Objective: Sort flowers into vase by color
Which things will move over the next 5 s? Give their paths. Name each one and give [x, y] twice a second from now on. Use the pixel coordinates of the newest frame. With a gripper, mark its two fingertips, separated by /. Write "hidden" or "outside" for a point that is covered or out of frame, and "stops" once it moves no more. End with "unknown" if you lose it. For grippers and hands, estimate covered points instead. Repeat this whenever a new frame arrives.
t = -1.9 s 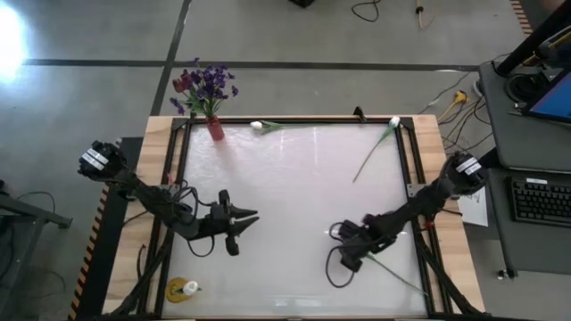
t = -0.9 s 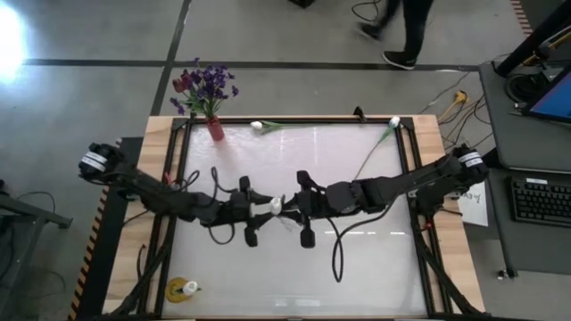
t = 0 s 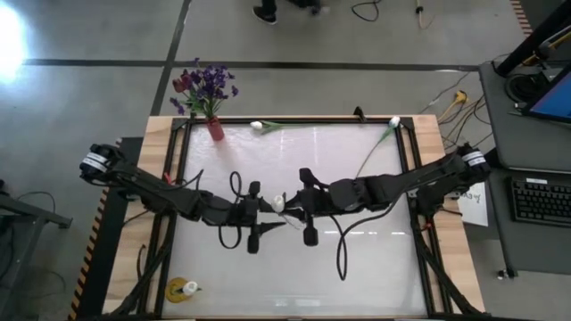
white tulip: [285, 210] [283, 211] [284, 209] [274, 212] [222, 219] [173, 220] [172, 235] [171, 249] [173, 263] [177, 276] [181, 284]
robot's left gripper: [285, 212]/[285, 222] [287, 207]/[288, 214] [287, 210]/[287, 211] [282, 211]/[282, 211] [223, 223]/[223, 223] [171, 216]/[171, 216] [170, 241]/[170, 241] [173, 254]/[173, 254] [179, 269]/[179, 269] [190, 276]/[187, 279] [188, 281]/[182, 287]
robot's right gripper: [276, 209]/[276, 209] [274, 213]/[274, 212] [276, 207]/[276, 207] [277, 215]/[278, 203] [294, 211]/[296, 193] [291, 214]/[294, 197] [291, 214]/[294, 197] [289, 203]/[294, 187] [289, 203]/[293, 187] [289, 204]/[292, 187] [298, 208]/[301, 191]

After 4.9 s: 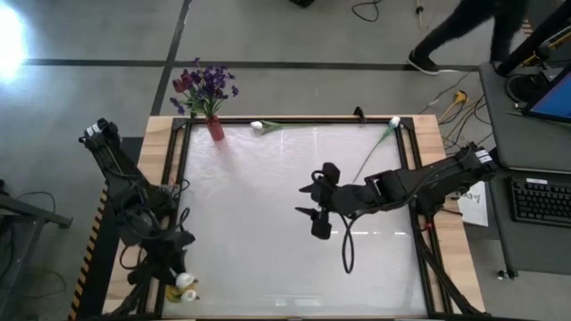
white tulip: [182, 284] [182, 284] [192, 283] [194, 288] stops
white tulip: [379, 143] [379, 143] [379, 143] [379, 143] [379, 143] [379, 143] [378, 143] [376, 145] [348, 158] [303, 178] [277, 190]
robot's left gripper: [185, 284]/[178, 290] [185, 280]/[178, 286] [188, 272]/[182, 280] [208, 203]/[208, 213] [218, 185]/[224, 193] [230, 191]/[236, 199] [233, 190]/[238, 196] [233, 189]/[238, 195] [221, 183]/[225, 189] [252, 193]/[255, 204] [271, 191]/[273, 204]
robot's right gripper: [296, 207]/[300, 192] [310, 202]/[316, 181] [311, 201]/[317, 179] [333, 190]/[341, 173] [363, 144]/[380, 143] [372, 129]/[387, 133] [378, 136]/[386, 139] [380, 141]/[380, 141] [349, 135]/[349, 135] [301, 175]/[301, 175] [272, 196]/[272, 196]

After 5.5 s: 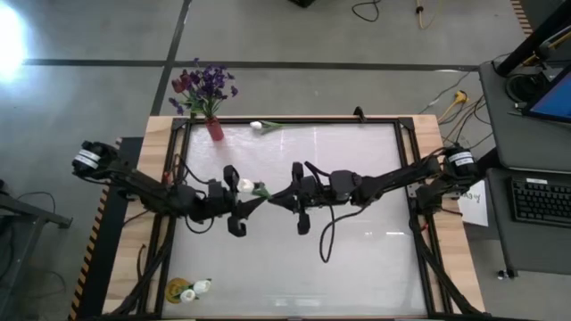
white tulip: [265, 194] [264, 195] [247, 194] [207, 226] [177, 260] [170, 267] [176, 272] [182, 274] [186, 271] [189, 268] [189, 267]
robot's left gripper: [264, 185]/[266, 196] [267, 195]/[267, 196] [253, 195]/[253, 195] [207, 226]/[207, 226] [176, 266]/[176, 266] [170, 271]/[170, 271] [173, 274]/[173, 275] [181, 278]/[180, 280] [176, 268]/[172, 278] [190, 232]/[191, 243] [208, 209]/[211, 218]
robot's right gripper: [268, 199]/[268, 199] [268, 197]/[268, 197] [267, 213]/[266, 199] [268, 211]/[269, 194] [268, 208]/[271, 192] [268, 208]/[270, 191] [268, 208]/[270, 192] [268, 209]/[270, 193] [269, 190]/[272, 176] [294, 148]/[302, 139] [287, 144]/[292, 135]

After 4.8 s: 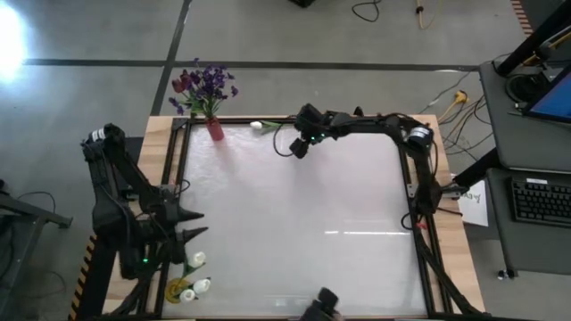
white tulip: [282, 126] [281, 126] [282, 127] [285, 128] [285, 128] [284, 133] [284, 139] [290, 160] [298, 185] [292, 189] [266, 193]
robot's left gripper: [204, 217]/[207, 228] [209, 204]/[214, 212] [209, 204]/[214, 212] [210, 202]/[215, 210] [214, 207]/[218, 215] [214, 197]/[219, 205] [223, 189]/[231, 198] [270, 196]/[276, 208] [291, 183]/[294, 197] [294, 183]/[295, 195] [287, 187]/[287, 187]
robot's right gripper: [295, 145]/[301, 137] [277, 131]/[281, 122] [278, 135]/[281, 126] [283, 132]/[285, 123] [286, 133]/[288, 126] [287, 131]/[287, 131] [287, 139]/[287, 139] [290, 187]/[290, 187] [299, 189]/[299, 189] [295, 194]/[295, 194] [297, 202]/[296, 194]

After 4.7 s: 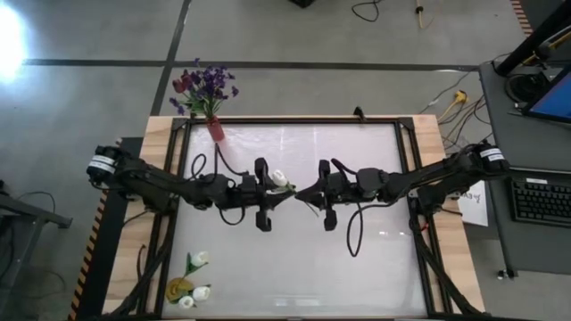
white tulip: [291, 190] [249, 194] [192, 208] [172, 231] [169, 249] [171, 265] [178, 274] [184, 283] [186, 287] stops
robot's left gripper: [295, 187]/[296, 191] [265, 189]/[265, 189] [189, 216]/[189, 216] [173, 237]/[173, 237] [171, 252]/[171, 252] [171, 272]/[171, 272] [179, 284]/[175, 287] [176, 282]/[170, 290] [175, 233]/[175, 239] [202, 212]/[204, 217] [236, 198]/[237, 202]
robot's right gripper: [295, 195]/[295, 194] [302, 201]/[301, 186] [306, 198]/[304, 182] [308, 202]/[305, 186] [308, 200]/[306, 184] [307, 196]/[306, 180] [306, 198]/[305, 180] [303, 194]/[303, 172] [302, 200]/[303, 178] [301, 195]/[303, 175] [294, 195]/[298, 176]

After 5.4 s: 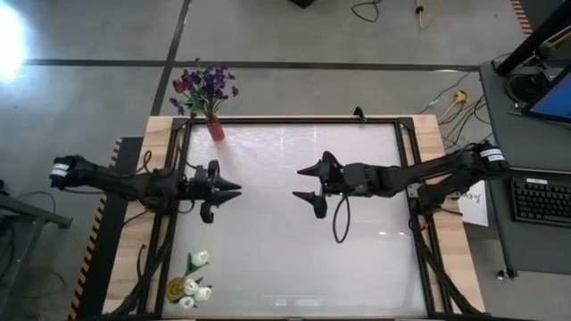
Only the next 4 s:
robot's left gripper: [241, 189]/[241, 193] [227, 175]/[227, 179] [221, 176]/[220, 180] [222, 178]/[222, 182] [225, 180]/[224, 184] [227, 184]/[227, 189] [229, 186]/[229, 190] stops
robot's right gripper: [292, 191]/[297, 172] [308, 183]/[311, 169] [327, 181]/[327, 181] [356, 180]/[356, 179] [368, 198]/[368, 198] [364, 202]/[364, 202] [357, 199]/[357, 199] stops

